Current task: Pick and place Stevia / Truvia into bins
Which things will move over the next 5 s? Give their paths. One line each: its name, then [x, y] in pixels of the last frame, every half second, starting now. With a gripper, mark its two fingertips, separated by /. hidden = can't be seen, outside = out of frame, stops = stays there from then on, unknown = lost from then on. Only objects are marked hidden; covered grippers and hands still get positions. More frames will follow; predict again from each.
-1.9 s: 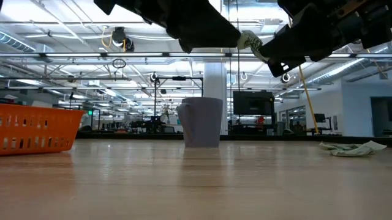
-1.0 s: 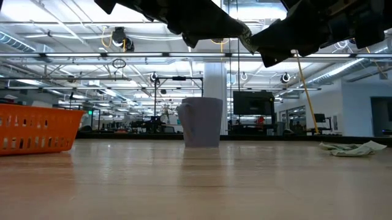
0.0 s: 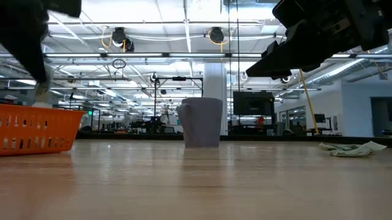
green and white sweetener packet: [339, 147] [339, 147] [339, 147] [340, 147] [338, 143] [307, 120] [253, 52] [196, 61] [184, 68] [185, 78] [185, 78]
green and white sweetener packet: [351, 150] [351, 150] [351, 150] [351, 150] [346, 143] [317, 126] [271, 143] [263, 149] stops
robot's left gripper: [46, 80]/[46, 80] [39, 97]/[40, 97] [59, 91]/[60, 91] [103, 66]/[103, 65] [104, 68]/[105, 66] [116, 60]/[117, 58] [175, 21]/[177, 17] [187, 31]/[188, 27] [175, 64]/[176, 62] stops
robot's right gripper: [250, 69]/[245, 74] [250, 68]/[244, 73] [263, 69]/[256, 73] [330, 137]/[320, 138] [336, 156]/[328, 154] [297, 120]/[296, 120] [243, 50]/[243, 50] [188, 59]/[188, 59] [176, 66]/[176, 66] [178, 77]/[178, 77] [177, 72]/[177, 72]

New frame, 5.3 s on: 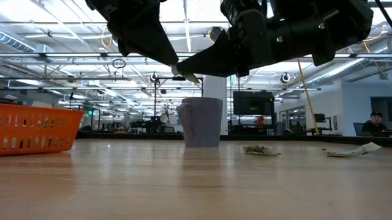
green and white sweetener packet: [184, 73] [183, 71] [183, 72] [136, 94] [30, 99] hidden hidden hidden hidden hidden hidden
green and white sweetener packet: [261, 150] [261, 150] [261, 150] [261, 150] [261, 150] [261, 150] [261, 150] [262, 150] [266, 150] [266, 150] [249, 135]
robot's left gripper: [176, 63]/[177, 61] [177, 61]/[177, 61] [177, 62]/[177, 62] [138, 90]/[138, 90] [35, 93]/[36, 93] outside outside [42, 80]/[46, 79] [79, 77]/[82, 75] [91, 79]/[94, 77] [97, 80]/[100, 79]
robot's right gripper: [176, 70]/[176, 70] [176, 65]/[176, 65] [175, 66]/[176, 68] [174, 59]/[176, 63] [175, 67]/[177, 69] [176, 68]/[177, 70] [178, 75]/[179, 77] [229, 123]/[227, 122] [249, 140]/[249, 137] [254, 152]/[255, 151] [248, 148]/[248, 148]

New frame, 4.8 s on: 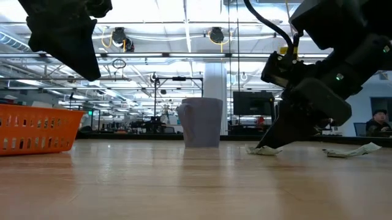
green and white sweetener packet: [263, 150] [227, 112] [209, 78] [211, 79] [211, 79] [210, 80] [172, 99] [89, 98] [2, 97] hidden hidden
robot's left gripper: [94, 80]/[98, 79] [125, 70]/[129, 67] [176, 45]/[179, 39] [200, 69]/[204, 65] [201, 70]/[205, 66] [203, 68]/[203, 68] [176, 92]/[176, 92] [92, 82]/[92, 82] outside outside [74, 62]/[79, 59]
robot's right gripper: [259, 157]/[259, 157] [221, 111]/[221, 111] [205, 77]/[205, 77] [205, 77]/[205, 77] [205, 77]/[205, 77] [205, 78]/[205, 78] [208, 86]/[207, 86] [211, 95]/[210, 94] [212, 98]/[212, 97] [217, 99]/[214, 98] [285, 106]/[276, 108]

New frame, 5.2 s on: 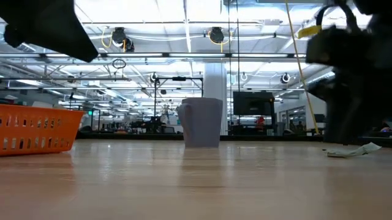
green and white sweetener packet: [355, 150] [362, 152] [324, 142] [247, 69] [203, 63] [189, 38] [190, 45] [191, 49] [192, 50] [186, 55] [139, 74]
robot's left gripper: [92, 60]/[96, 57] [104, 74]/[108, 72] [112, 73]/[116, 70] [161, 35]/[162, 33] [178, 38]/[177, 37] [181, 46]/[180, 46] [179, 43]/[176, 43] [184, 39]/[182, 38] [185, 37]/[183, 36] [184, 36]/[183, 36] [143, 67]/[143, 67]
robot's right gripper: [334, 142]/[322, 141] [368, 159]/[356, 156] [338, 162]/[337, 162] [244, 76]/[244, 76] [200, 69]/[200, 69] [185, 45]/[185, 45] [186, 53]/[186, 53] [187, 55]/[187, 55] [187, 56]/[187, 56] [189, 54]/[187, 56] [192, 67]/[189, 69]

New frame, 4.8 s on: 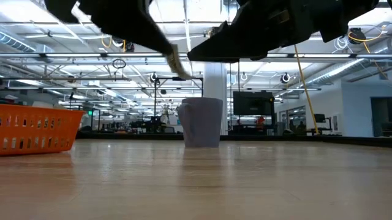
green and white sweetener packet: [178, 63] [82, 90] [1, 97] [5, 100] [11, 102] [20, 103] stops
robot's left gripper: [173, 48]/[172, 48] [83, 81]/[83, 81] outside outside [5, 95]/[7, 96] [56, 88]/[61, 90] [75, 89]/[81, 91] [139, 76]/[145, 74] [168, 75]/[174, 73] [172, 80]/[177, 79] [156, 46]/[161, 45]
robot's right gripper: [189, 56]/[186, 59] [193, 72]/[191, 74] [193, 73]/[191, 75] [193, 73]/[191, 76] [193, 74]/[191, 76] [193, 74]/[191, 76] [203, 74]/[200, 76] [316, 104]/[306, 106] outside outside [283, 89]/[283, 89]

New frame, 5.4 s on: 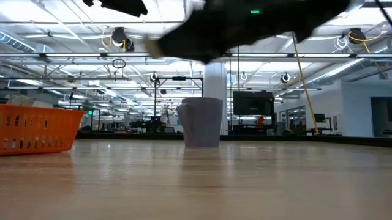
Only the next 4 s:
pale sweetener packet: hidden hidden hidden hidden hidden hidden hidden [218, 26] [107, 72]
robot's left gripper: [142, 17]/[148, 15] [140, 19]/[146, 17] [140, 16]/[145, 14] [132, 19]/[137, 17] [131, 17]/[136, 14] [136, 28]/[142, 26] [136, 31]/[142, 29] [136, 31]/[142, 29] [137, 24]/[143, 22]
robot's right gripper: [152, 52]/[152, 52] [73, 85]/[73, 85] [54, 91]/[63, 92] [104, 61]/[107, 65] [374, 78]/[362, 88] outside outside [241, 34]/[241, 35] [92, 62]/[94, 62]

